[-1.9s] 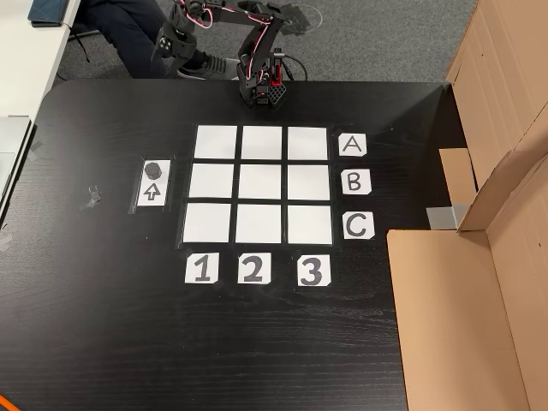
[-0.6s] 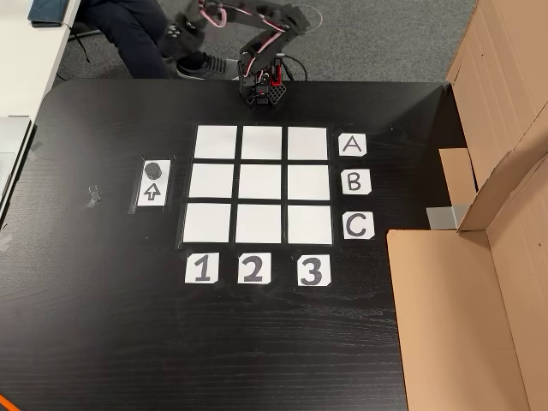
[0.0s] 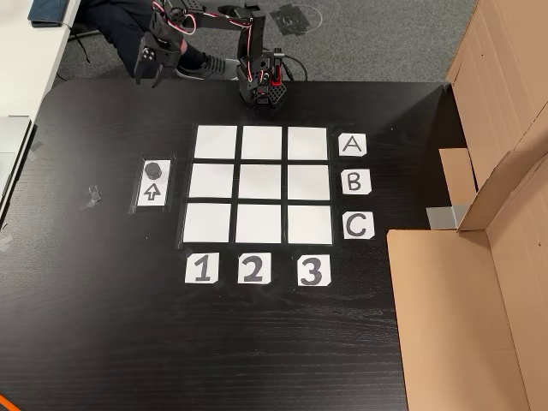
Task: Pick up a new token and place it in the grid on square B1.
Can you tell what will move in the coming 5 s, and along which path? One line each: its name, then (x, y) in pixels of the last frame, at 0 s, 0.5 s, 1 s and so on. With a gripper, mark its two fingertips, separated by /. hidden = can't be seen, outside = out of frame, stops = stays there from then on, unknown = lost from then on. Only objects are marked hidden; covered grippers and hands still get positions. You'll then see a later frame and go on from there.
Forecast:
dark octagonal token: (152, 170) (152, 170) (152, 170) (152, 170) (152, 170) (152, 170) (152, 170) (152, 170) (153, 169) (154, 168) (165, 165)
gripper: (151, 88)/(144, 86) (148, 108)/(134, 106) (151, 131)/(133, 132) (159, 146)/(143, 150) (157, 154)/(141, 158) (159, 161)/(143, 166) (160, 169)/(144, 174) (162, 171)/(146, 177) (162, 171)/(153, 175) (161, 171)/(152, 174) (163, 160)/(154, 163)

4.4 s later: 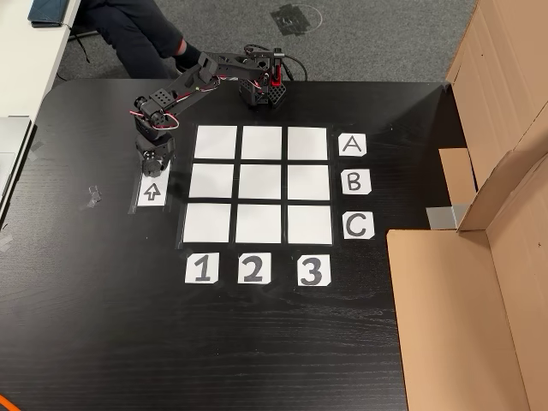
dark octagonal token: (152, 169) (163, 166) (173, 163) (185, 162) (205, 173) (209, 176) stops
gripper: (161, 171)/(152, 175) (165, 163)/(156, 166) (169, 153)/(160, 157) (197, 163)/(190, 169) (215, 173)/(209, 179) (216, 174)/(210, 181) (217, 175)/(211, 182) (218, 175)/(212, 182) (219, 174)/(208, 189) (219, 174)/(206, 189) (218, 165)/(203, 179)

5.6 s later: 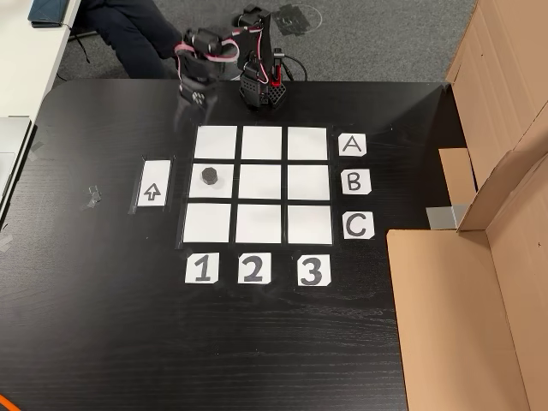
gripper: (200, 130)/(182, 137) (171, 85)/(149, 81) (164, 61)/(151, 50) (182, 66)/(177, 62) (193, 77)/(189, 74) (196, 84)/(195, 84) stops

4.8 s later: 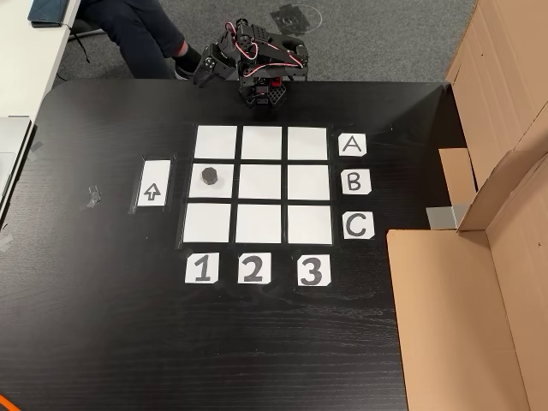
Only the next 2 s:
gripper: (197, 87)/(197, 87) (197, 87)/(197, 87) (197, 87)/(197, 86) (197, 87)/(194, 85) (196, 87)/(185, 81)

